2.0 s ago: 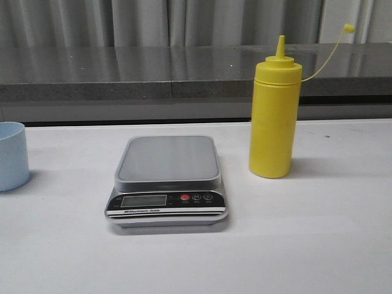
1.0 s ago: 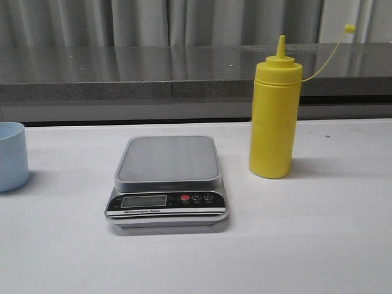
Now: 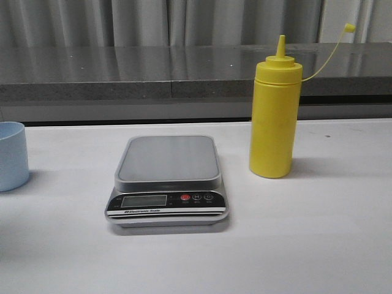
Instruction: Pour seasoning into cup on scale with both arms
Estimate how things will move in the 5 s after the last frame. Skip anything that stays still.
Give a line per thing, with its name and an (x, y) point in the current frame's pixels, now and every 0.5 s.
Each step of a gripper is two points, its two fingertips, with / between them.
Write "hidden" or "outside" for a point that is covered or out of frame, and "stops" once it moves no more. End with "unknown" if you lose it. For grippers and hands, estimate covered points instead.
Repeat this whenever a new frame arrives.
light blue cup: (4, 156) (4, 156) (3, 157) (1, 157) (14, 141) (76, 87) (140, 77) (165, 107) (164, 121) (164, 129) (164, 129)
robot's left gripper: outside outside outside outside outside (20, 72)/(22, 72) (129, 69)/(130, 69) (146, 116)/(148, 116) (140, 118)/(151, 119) (133, 79)/(144, 79) outside

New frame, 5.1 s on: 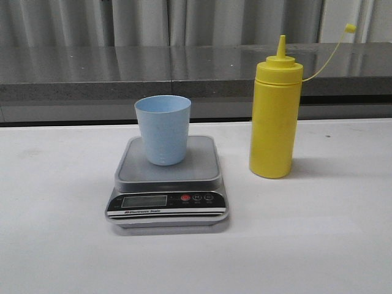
robot's right gripper: outside outside outside outside outside outside outside (348, 57)/outside (289, 93)/(329, 87) (263, 103)/(299, 99) (252, 102)/(281, 99)

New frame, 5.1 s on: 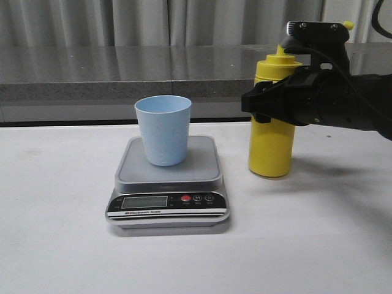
yellow squeeze bottle: (274, 114) (270, 99) (266, 83) (258, 71) (246, 60) (233, 49) (239, 40) (260, 32) (267, 69) (281, 96) (281, 112)
robot's right gripper: (252, 102)/(280, 99) (252, 99)/(280, 93) (240, 87)/(259, 65) (239, 75)/(239, 43) (229, 88)/(213, 58) (220, 74)/(200, 46) (215, 60)/(201, 25) (236, 38)/(250, 7) (234, 51)/(264, 41) (259, 82)/(289, 80) (259, 101)/(288, 99)

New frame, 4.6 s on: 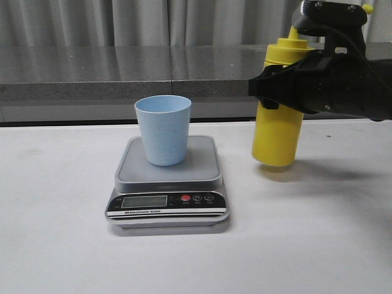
yellow squeeze bottle: (282, 100) (281, 115) (278, 118) stops
robot's right gripper: (259, 86)/(289, 85) (259, 101)/(288, 100) (253, 104)/(289, 101) (287, 102)/(328, 98) (358, 44)/(358, 44) outside outside stops

